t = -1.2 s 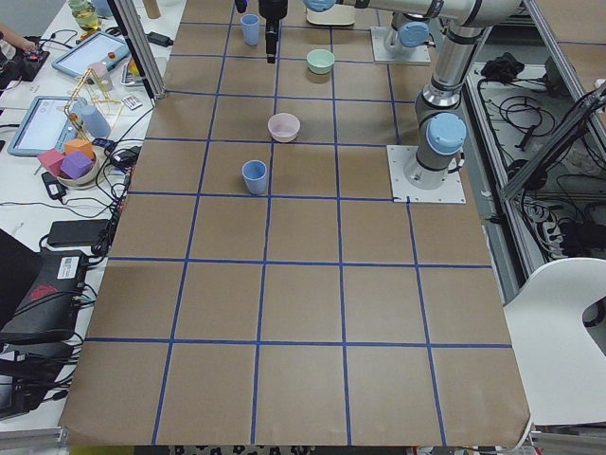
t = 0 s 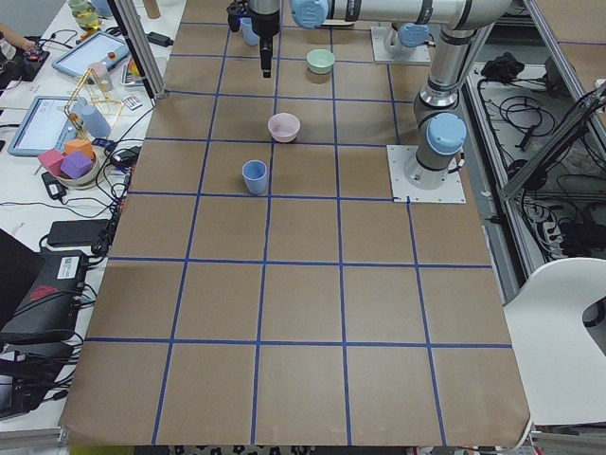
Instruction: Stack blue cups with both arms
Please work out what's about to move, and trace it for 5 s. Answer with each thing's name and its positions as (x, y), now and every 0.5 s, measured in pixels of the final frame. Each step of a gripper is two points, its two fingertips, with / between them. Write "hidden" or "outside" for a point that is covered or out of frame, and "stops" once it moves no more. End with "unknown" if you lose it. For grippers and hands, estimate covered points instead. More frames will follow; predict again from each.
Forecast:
blue cup: (255, 177) (255, 177) (255, 177) (253, 172) (243, 124) (261, 106) (285, 94) (301, 86) stops
blue cup: (250, 29) (250, 29) (250, 29) (250, 29) hidden hidden hidden (252, 27) (254, 19) (265, 23) (290, 46)
robot's left gripper: (259, 96)/(260, 77) (250, 149)/(250, 132) (258, 171)/(259, 161) (254, 155)/(254, 154) (245, 92)/(245, 91) (280, 57)/(280, 56) (301, 75)/(301, 75) (297, 69)/(295, 61) (286, 52)/(281, 34) (267, 54)/(267, 34) (266, 67)/(267, 47)
robot's right gripper: outside outside outside outside (255, 8)/outside (255, 19)/(259, 8) (257, 26)/(260, 14) (258, 23)/(259, 20) (256, 9)/(257, 8) (266, 11)/(266, 10) (294, 37)/(294, 36)

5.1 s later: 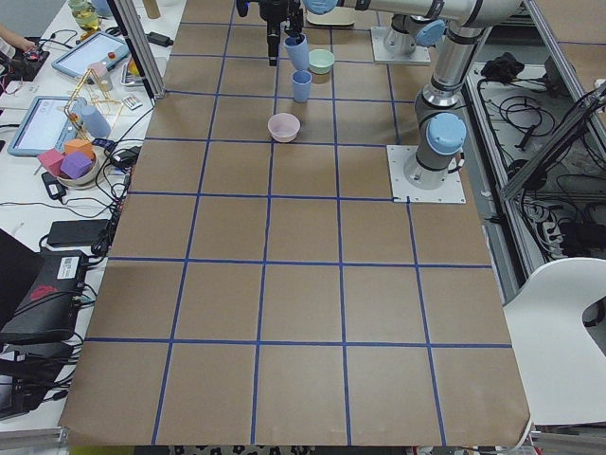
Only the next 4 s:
blue cup: (297, 52) (297, 57) (297, 62) (298, 66) (300, 70) (302, 74) stops
robot's right gripper: (301, 43)/(301, 42) (308, 56)/(308, 55) (302, 58)/(302, 57) (303, 57)/(303, 56) (305, 60)/(306, 59) (301, 60)/(303, 56) (285, 49)/(294, 37) (267, 16)/(274, 4) outside

